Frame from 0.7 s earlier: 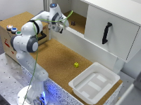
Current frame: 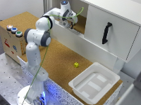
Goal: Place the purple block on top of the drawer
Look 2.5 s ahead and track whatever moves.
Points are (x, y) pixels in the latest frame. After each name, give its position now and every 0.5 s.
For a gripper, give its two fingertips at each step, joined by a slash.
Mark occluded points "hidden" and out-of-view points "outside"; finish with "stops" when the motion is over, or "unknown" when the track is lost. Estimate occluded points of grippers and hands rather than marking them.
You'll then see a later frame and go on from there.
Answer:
gripper: (73, 23)/(67, 20) (75, 22)/(68, 19) (75, 22)/(70, 20) (74, 22)/(72, 21) (68, 20)/(65, 20) (56, 23)/(53, 22)

